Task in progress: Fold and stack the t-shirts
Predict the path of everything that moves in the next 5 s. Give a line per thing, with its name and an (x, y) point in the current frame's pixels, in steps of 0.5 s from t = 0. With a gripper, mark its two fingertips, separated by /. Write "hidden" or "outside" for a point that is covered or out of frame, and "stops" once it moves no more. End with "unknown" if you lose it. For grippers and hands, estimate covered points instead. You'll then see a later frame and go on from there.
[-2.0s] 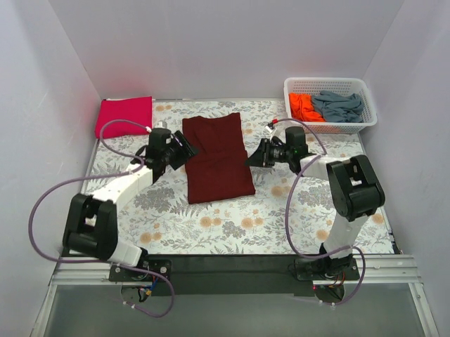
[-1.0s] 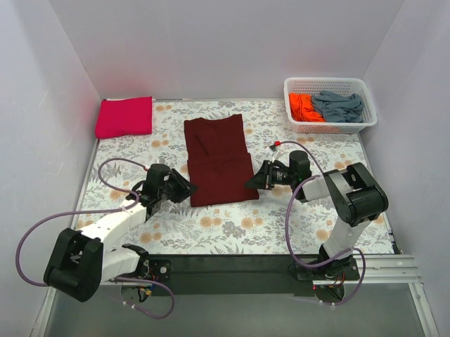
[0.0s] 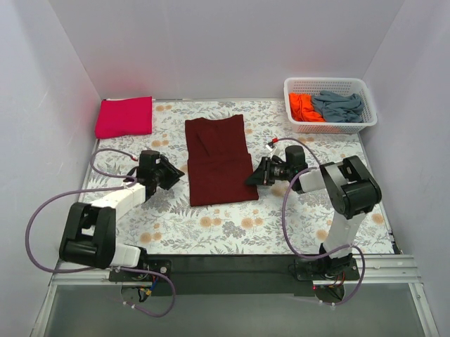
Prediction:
dark maroon t-shirt: (219, 161) (219, 161) (219, 161) (219, 161) (219, 161) (219, 161) (219, 161) (219, 162) (217, 162) (226, 188) (232, 191)
robot's left gripper: (180, 178)/(184, 174) (183, 202)/(200, 193) (186, 206)/(204, 199) (189, 204)/(206, 198) (189, 204)/(203, 199) (192, 204)/(198, 202) (197, 203)/(198, 203) (197, 204)/(198, 204) (198, 205)/(198, 205) (197, 225)/(198, 225) (206, 228)/(206, 228)
robot's right gripper: (244, 181)/(246, 181) (254, 186)/(263, 184) (261, 195)/(274, 192) (260, 196)/(273, 193) (258, 197)/(270, 193) (254, 198)/(267, 194) (250, 196)/(263, 193) (250, 199)/(259, 197) (252, 201)/(254, 201) (260, 217)/(260, 217) (278, 227)/(278, 227)

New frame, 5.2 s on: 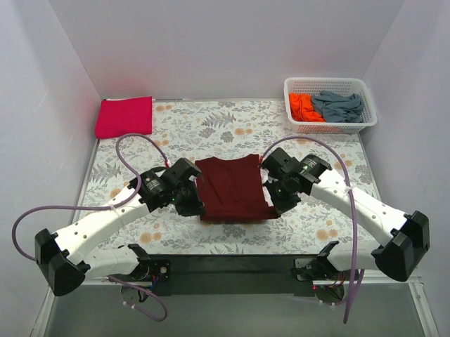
dark maroon t-shirt: (233, 190) (232, 185) (231, 182) (230, 179) (229, 178) (229, 177) (231, 172) stops
robot's left gripper: (204, 212)/(205, 212) (198, 191)/(199, 190) (197, 172)/(198, 172) (198, 168)/(199, 168) (188, 158)/(202, 151) (207, 165)/(211, 163) (205, 155)/(210, 150) (203, 158)/(210, 151) (207, 196)/(209, 194) (195, 192)/(201, 187) (164, 177)/(176, 168)
robot's right gripper: (277, 214)/(277, 214) (269, 179)/(269, 179) (262, 161)/(262, 161) (258, 161)/(260, 160) (256, 152)/(265, 150) (238, 164)/(244, 162) (247, 152)/(251, 153) (250, 153)/(254, 154) (255, 183)/(258, 184) (229, 179)/(232, 179) (226, 183)/(230, 183)

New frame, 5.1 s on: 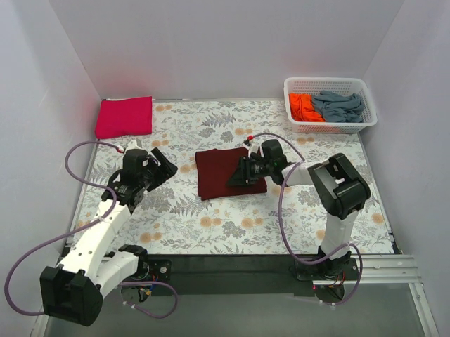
dark maroon t-shirt: (230, 172) (230, 172) (230, 172) (231, 171) (231, 170) (231, 170) (219, 158) (187, 131) (161, 116) (139, 111) (128, 110)
robot's left gripper: (164, 177)/(176, 168) (143, 185)/(162, 171) (144, 188)/(161, 172) (165, 188)/(179, 172) (194, 182)/(205, 166) (208, 177)/(210, 175) (198, 160)/(198, 160) (167, 116)/(167, 116) (137, 107)/(137, 107) (113, 97)/(114, 97) (100, 101)/(101, 101)
robot's right gripper: (226, 183)/(230, 183) (197, 192)/(207, 179) (205, 196)/(211, 186) (209, 188)/(209, 188) (211, 181)/(211, 181) (211, 181)/(211, 181) (214, 189)/(224, 177) (236, 212)/(249, 197) (238, 214)/(253, 201) (240, 217)/(255, 204) (242, 218)/(256, 205)

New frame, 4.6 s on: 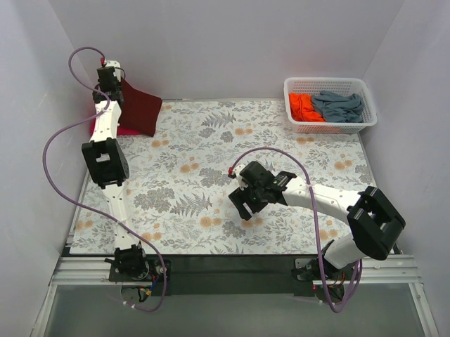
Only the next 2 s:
dark maroon t-shirt: (135, 110) (125, 110) (120, 113) stops
robot's left gripper: (109, 97)/(110, 97) (96, 99)/(97, 99) (84, 106)/(98, 106) (124, 106)/(142, 103) (167, 128)/(188, 123)
robot's right gripper: (241, 217)/(255, 204) (242, 218)/(257, 206) (242, 218)/(256, 206) (257, 194)/(276, 186) (309, 159)/(337, 162)

